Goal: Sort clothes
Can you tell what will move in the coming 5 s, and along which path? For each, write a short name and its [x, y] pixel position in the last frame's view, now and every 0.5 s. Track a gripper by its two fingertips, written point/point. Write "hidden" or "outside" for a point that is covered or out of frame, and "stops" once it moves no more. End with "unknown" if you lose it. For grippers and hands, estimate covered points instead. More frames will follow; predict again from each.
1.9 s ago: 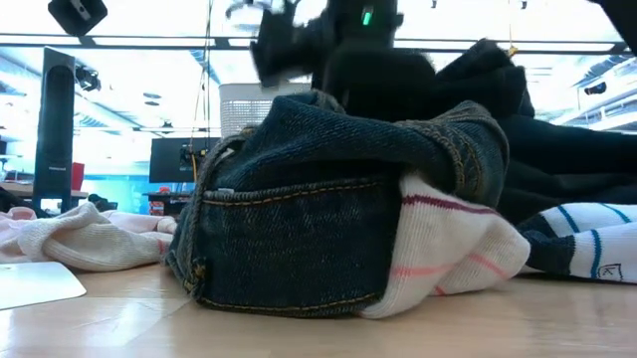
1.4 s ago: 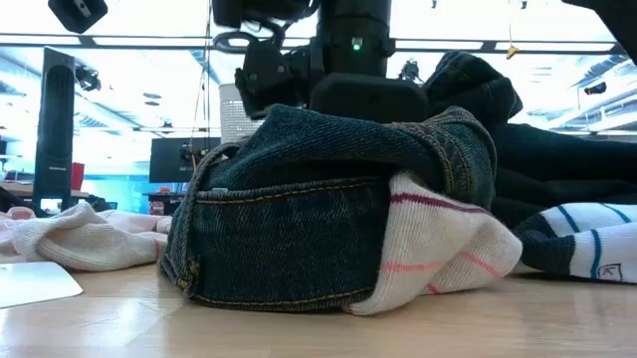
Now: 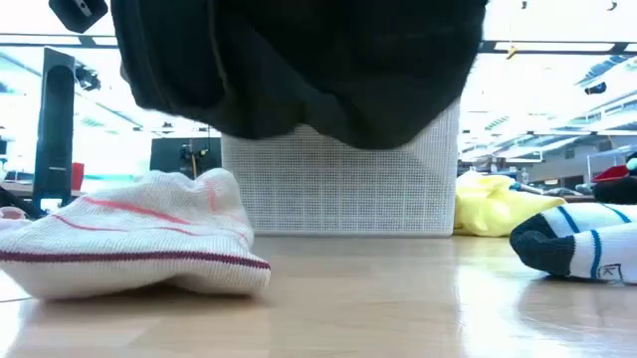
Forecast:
dark blue jeans: [304, 40] [307, 32] [311, 25] [348, 70] [326, 124] hidden hidden hidden hidden hidden hidden
white perforated basket: [339, 159] [339, 159] [339, 159] [339, 159] [339, 159] [363, 159] stops
robot's right gripper: outside outside outside [338, 9]/[339, 11] [292, 91]/[294, 93] [320, 169]/[322, 170] [311, 161]/[319, 166] [329, 86]/[340, 96] outside outside outside

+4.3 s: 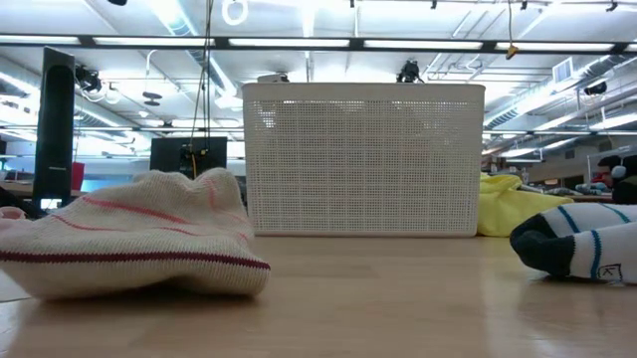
white sock with dark toe: hidden hidden hidden hidden hidden hidden [592, 129] [446, 4] [416, 36] hidden hidden
robot's left gripper: outside outside outside outside outside outside outside outside outside [204, 4]/outside [203, 3]/outside
robot's right gripper: outside outside outside outside outside outside [590, 100]/[590, 100] outside [412, 21]/[412, 21] [419, 86]/[419, 86] [411, 91]/[414, 95]

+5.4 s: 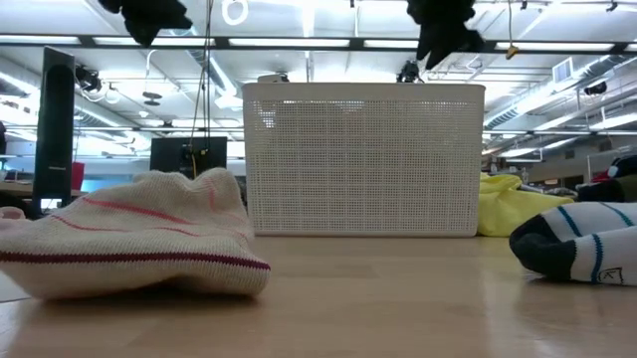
white perforated basket: [363, 159] [363, 159] [363, 159] [356, 159] [349, 159] stops
yellow garment: [513, 208] [513, 208] [513, 208] [511, 208] [510, 209] [522, 192] [535, 174] [507, 91] [423, 50] [357, 51] [330, 75]
robot's left gripper: [189, 28]/[183, 15] [175, 14]/[169, 2] [176, 12]/outside outside stops
robot's right gripper: [419, 58]/[428, 67] [480, 24]/[493, 32] [525, 57]/[548, 63] [519, 146]/[557, 146] [479, 194]/[512, 195] [491, 226]/[503, 226] [521, 164]/[523, 164] [495, 37]/[498, 38] outside outside [317, 48]/[319, 49]

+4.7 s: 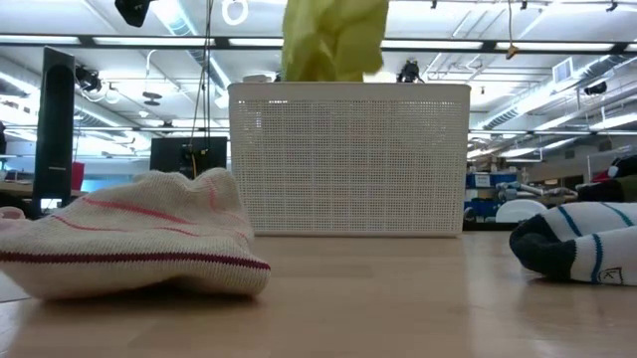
robot's left gripper: outside outside outside outside outside outside outside outside [197, 26]/[193, 3] [178, 24]/[176, 1] [179, 57]/[179, 35]
robot's right gripper: outside [308, 87]/[310, 88] [299, 171]/[301, 172] [308, 125]/[317, 131] [336, 30]/[349, 46] outside outside [452, 8]/[477, 31] [507, 39]/[524, 60] outside/[632, 105] outside

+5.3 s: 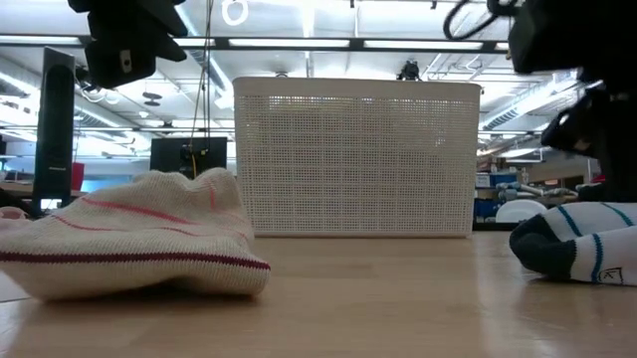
white sock with teal stripes: [587, 243] [601, 245] hidden hidden hidden [406, 50] hidden hidden hidden hidden hidden
robot's left gripper: [181, 56]/[182, 34] [182, 55]/[182, 33] [182, 55]/[182, 33] [180, 46]/[178, 25] [165, 21]/[162, 1] [157, 12]/outside [146, 27]/[140, 11] [144, 32]/[138, 16] [151, 32]/[148, 17] [161, 24]/[159, 9] [164, 30]/[163, 13]
robot's right gripper: outside/[629, 200] outside outside outside outside [400, 10]/[400, 10] [413, 109]/[413, 109] [401, 110]/[409, 113] [413, 50]/[427, 59] outside/[478, 11] [509, 10]/[527, 27]

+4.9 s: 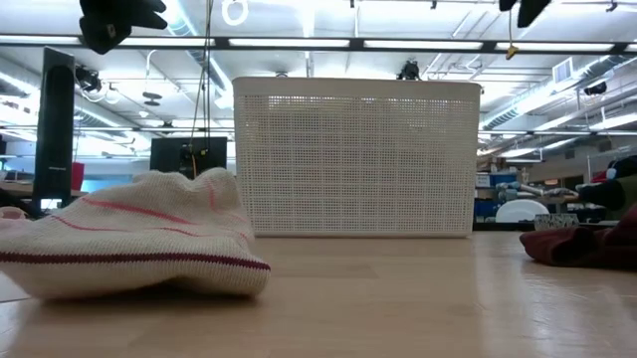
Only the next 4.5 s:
pale pink garment: [70, 233] [70, 233] [70, 233] [67, 225] [98, 172] [209, 59] [316, 15] hidden hidden hidden
robot's left gripper: [166, 25]/[164, 10] [154, 61]/[153, 33] [83, 175]/[72, 164] [44, 253]/[37, 251] [93, 120]/[93, 119] outside outside outside [301, 76]/[301, 76] [314, 155]/[316, 154]
robot's right gripper: [506, 9]/[523, 25] [500, 12]/[518, 30] outside/[509, 22] outside/[514, 14] outside/[508, 21] [556, 63]/[551, 96] [635, 66]/[626, 103] [605, 52]/[606, 92] [520, 77]/[536, 106] [496, 86]/[515, 113]

